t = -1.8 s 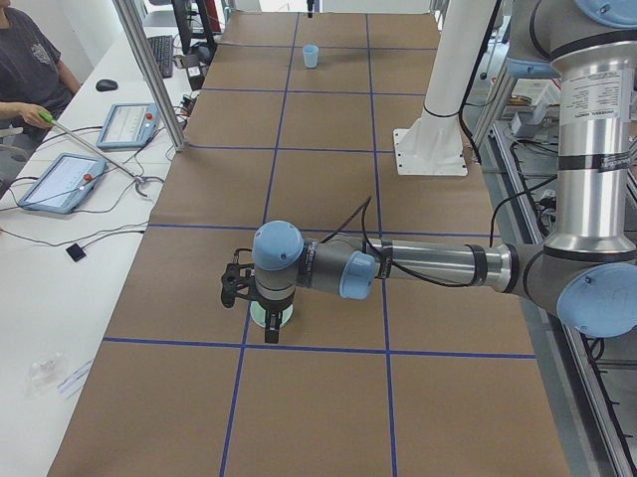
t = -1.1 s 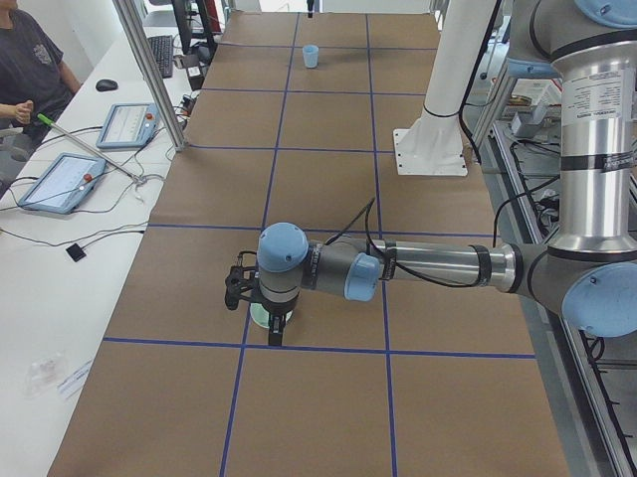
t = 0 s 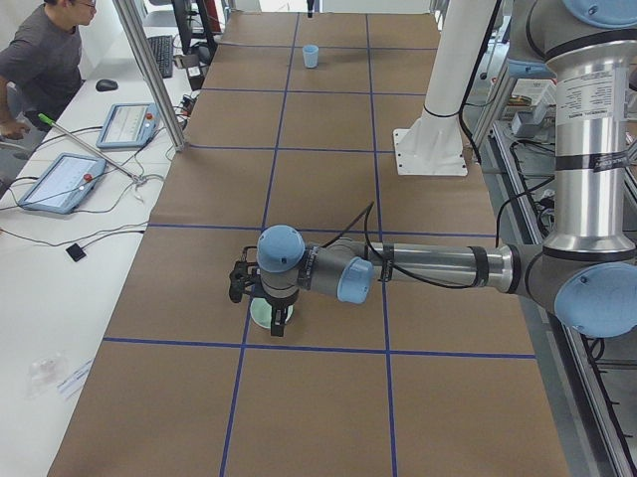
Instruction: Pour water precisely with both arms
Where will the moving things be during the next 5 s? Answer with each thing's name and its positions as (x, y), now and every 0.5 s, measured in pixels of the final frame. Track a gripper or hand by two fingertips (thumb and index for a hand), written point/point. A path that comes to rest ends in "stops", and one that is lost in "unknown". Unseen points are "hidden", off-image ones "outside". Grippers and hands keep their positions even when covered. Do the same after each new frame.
pale green bowl: (271, 312) (271, 312) (271, 312) (269, 310) (268, 309) hidden hidden hidden (294, 154) (306, 145) (313, 140)
hand on the left: (27, 126)/(24, 134) (23, 123)/(21, 130) (21, 120)/(20, 126) (39, 112)/(41, 118) (57, 104)/(61, 110) (63, 102)/(68, 107) stops
hand on the right: outside outside (56, 72)/(64, 72) (60, 83)/(68, 85) (64, 94)/(72, 97) stops
robot's left gripper: (277, 329)/(283, 295) (260, 334)/(266, 303) (258, 341)/(265, 311) (264, 342)/(271, 316) (266, 333)/(269, 321) (263, 301)/(263, 300) (260, 251)/(260, 251) (281, 199)/(281, 199) (303, 157)/(303, 157) (316, 145)/(315, 145) (316, 149)/(316, 149)

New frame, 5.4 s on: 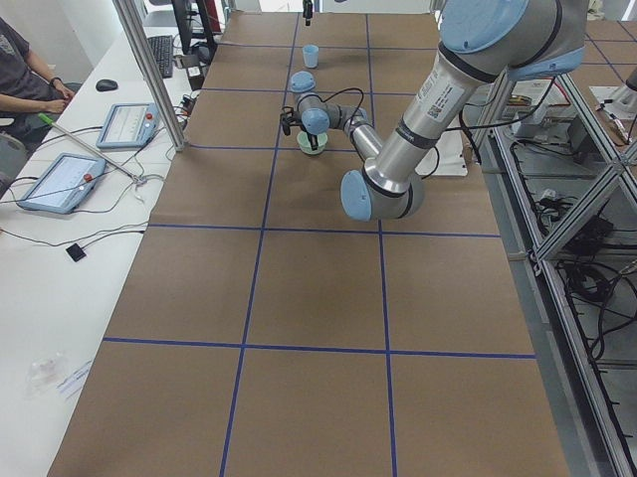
robot's left gripper: (315, 149)/(315, 148) (314, 149)/(312, 143) (312, 149)/(309, 134) stops
robot's right gripper: (311, 26)/(309, 18) (311, 26)/(309, 18) (316, 28)/(313, 20) (322, 33)/(317, 27) (326, 41)/(319, 36) (325, 45)/(317, 39) (325, 48)/(316, 41) (324, 52)/(316, 45) (320, 54)/(311, 46) (318, 57)/(309, 49) (318, 59)/(309, 51)

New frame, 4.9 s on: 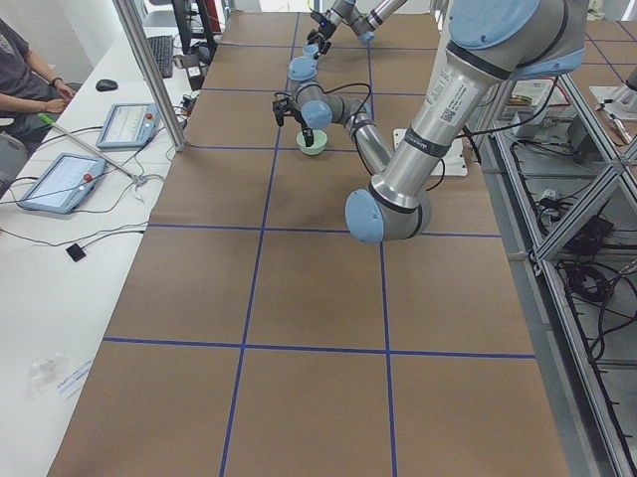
light blue cup: (311, 56) (311, 56) (311, 56) (306, 55) (301, 55) (300, 63) (303, 76) (306, 87) (310, 94) (313, 101) (316, 107)
robot's left gripper: (309, 146)/(305, 131) (309, 147)/(305, 131) (308, 147)/(305, 131) (309, 147)/(305, 132) (306, 147)/(303, 131) (299, 161)/(296, 145) (292, 176)/(290, 160) (288, 182)/(287, 165) stops
robot's right gripper: (318, 59)/(309, 51) (318, 60)/(309, 52) (317, 60)/(309, 53) (316, 61)/(309, 54) (310, 61)/(303, 55) (300, 57)/(294, 50) (303, 74)/(297, 64) (313, 98)/(309, 86) (315, 106)/(313, 93) (314, 113)/(311, 99) (320, 118)/(315, 104)

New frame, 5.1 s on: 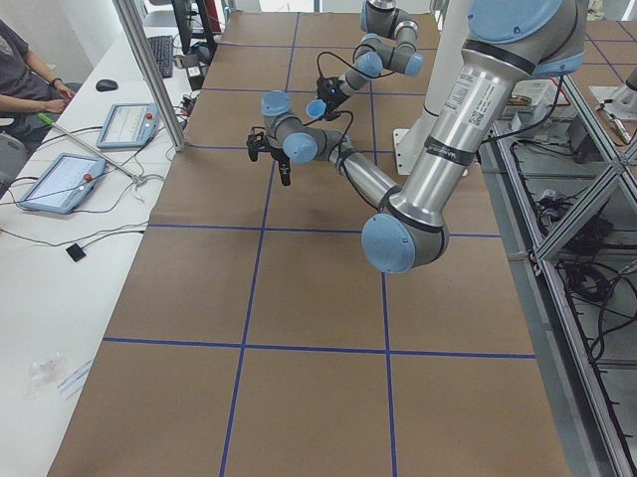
robot's left gripper: (287, 185)/(286, 169) (287, 185)/(286, 169) (288, 187)/(287, 170) (289, 191)/(288, 175) stops

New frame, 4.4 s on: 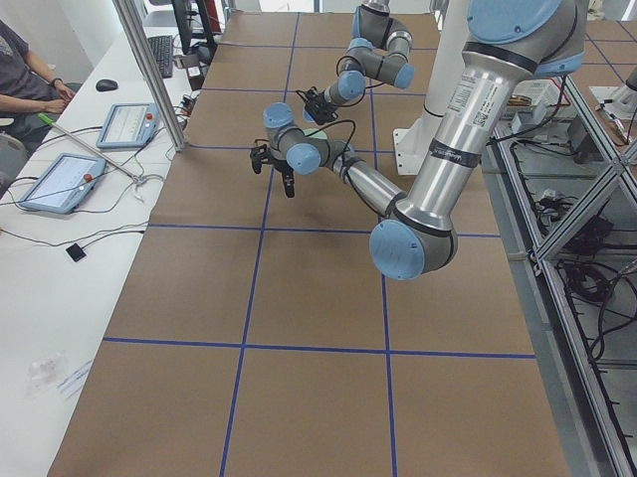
light blue cup: (312, 113) (312, 100) (313, 86) (314, 73) (316, 64) (319, 57) stops
robot's left gripper: (291, 196)/(290, 179) (291, 195)/(290, 179) (292, 195)/(290, 179) (292, 197)/(290, 180) (292, 197)/(291, 180) (293, 197)/(291, 179) (293, 196)/(291, 178) (293, 194)/(291, 177) (293, 192)/(291, 174) (305, 178)/(302, 161) (313, 160)/(310, 144)
robot's right gripper: (320, 117)/(310, 104) (321, 108)/(314, 95) (318, 98)/(313, 88) (318, 76)/(314, 67) (319, 62)/(316, 56) (322, 59)/(319, 53) (324, 59)/(320, 51) (322, 54)/(318, 46) (318, 41)/(314, 35) (306, 35)/(304, 30) (292, 27)/(290, 18)

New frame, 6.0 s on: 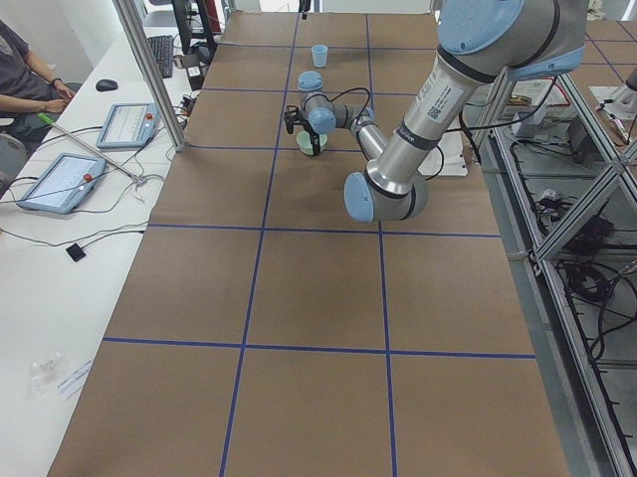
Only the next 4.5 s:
pale green bowl: (312, 142) (312, 142) (306, 148) (300, 154) (299, 197) (299, 239) (298, 257) (298, 271) stops
robot's left gripper: (317, 156)/(315, 143) (319, 154)/(317, 146) (314, 145)/(314, 145) (302, 163)/(302, 162) (301, 206)/(301, 206) (298, 250)/(298, 250) (295, 276)/(295, 276) (295, 288)/(296, 279) (272, 289)/(278, 260) (259, 319)/(268, 285)
robot's right gripper: (308, 20)/(304, 13) (316, 24)/(312, 18) (317, 24)/(313, 18) (317, 24)/(313, 18) (314, 21)/(311, 15) (313, 18)/(311, 11) (313, 17)/(312, 10) (314, 17)/(313, 10) (313, 12)/(312, 5) (315, 12)/(314, 4)

